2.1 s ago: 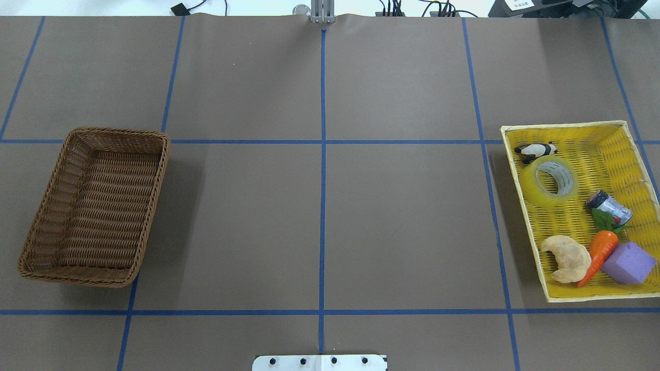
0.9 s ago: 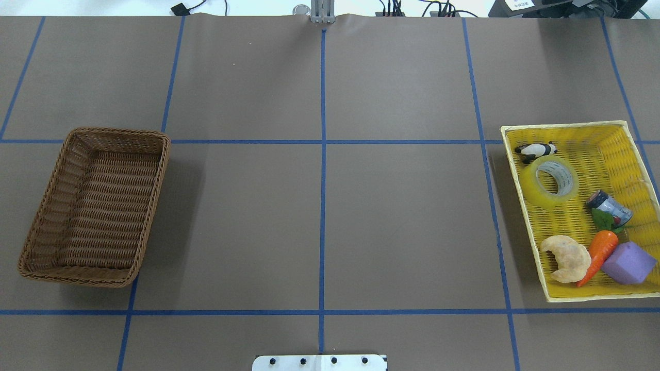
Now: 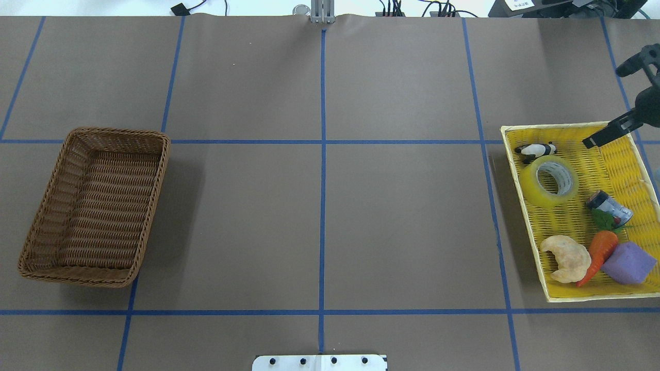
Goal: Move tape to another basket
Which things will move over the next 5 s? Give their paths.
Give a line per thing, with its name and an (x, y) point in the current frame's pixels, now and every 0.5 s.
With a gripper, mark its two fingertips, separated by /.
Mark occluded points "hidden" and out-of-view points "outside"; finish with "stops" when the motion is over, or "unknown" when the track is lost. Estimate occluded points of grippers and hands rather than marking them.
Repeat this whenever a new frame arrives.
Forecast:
yellow tape roll: (549, 180) (549, 180) (549, 180) (547, 180) (548, 172) (540, 137) (499, 100) (428, 83) (368, 84) (320, 95) (287, 110)
robot's left gripper: outside outside outside outside outside outside outside outside outside/(30, 63) (90, 80)/(120, 91) (163, 82)/(189, 95)
robot's right gripper: (587, 144)/(614, 127) (567, 173)/(593, 156) (561, 181)/(585, 166) (555, 180)/(564, 174) (558, 169)/(563, 164) (559, 132)/(565, 128) (512, 92)/(519, 89) (441, 81)/(449, 79) (383, 83)/(392, 82) (332, 95)/(342, 94) (305, 108)/(314, 107)

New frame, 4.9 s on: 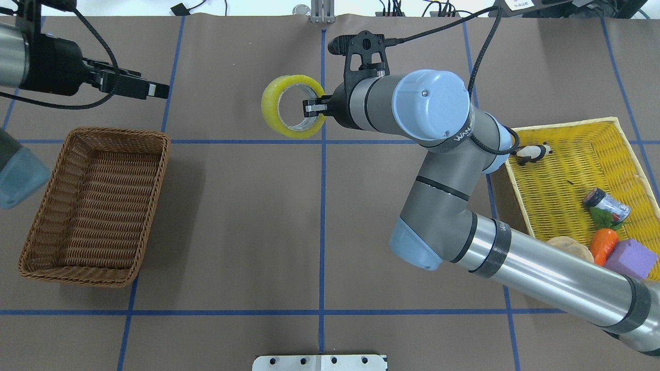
yellow tape roll: (294, 106) (277, 114) (263, 120) (252, 125) (250, 127) (249, 127) (249, 128) (236, 125) (202, 130) (152, 142) (111, 166)
robot's left gripper: (143, 78)/(169, 91) (199, 98)/(224, 108) (211, 104)/(236, 115) (216, 105)/(240, 116) (224, 111)/(247, 122) (234, 115)/(247, 122) (231, 116)/(245, 122) (225, 117)/(240, 117) (188, 123)/(200, 115) (135, 142)/(144, 133) (98, 165)/(105, 156)
robot's right gripper: (312, 105)/(321, 104) (290, 112)/(300, 111) (280, 116)/(290, 115) (271, 122)/(281, 121) (269, 123)/(279, 122) (261, 125)/(285, 122) (264, 138)/(307, 132) (338, 99)/(379, 96) (447, 68)/(486, 59) (543, 78)/(581, 64) (644, 90)/outside

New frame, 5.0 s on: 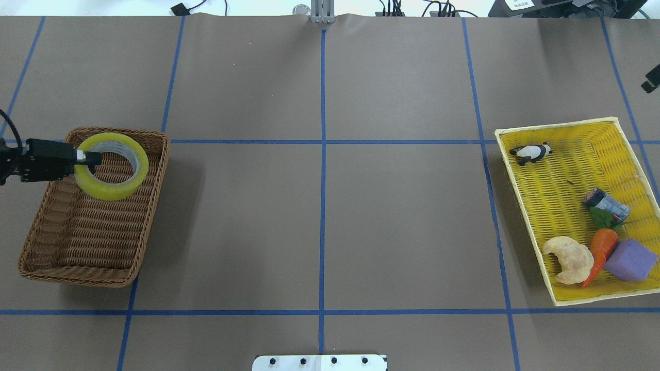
yellow tape roll: (111, 166) (93, 182) (89, 188) (87, 191) (82, 190) (76, 192) stops
robot's left gripper: (98, 165)/(105, 156) (80, 182)/(84, 175) (77, 186)/(82, 181) (68, 189)/(77, 182) (50, 178)/(59, 170) outside/(7, 142) outside outside outside outside outside
robot's right gripper: (644, 90)/outside outside outside outside outside outside outside outside outside outside outside

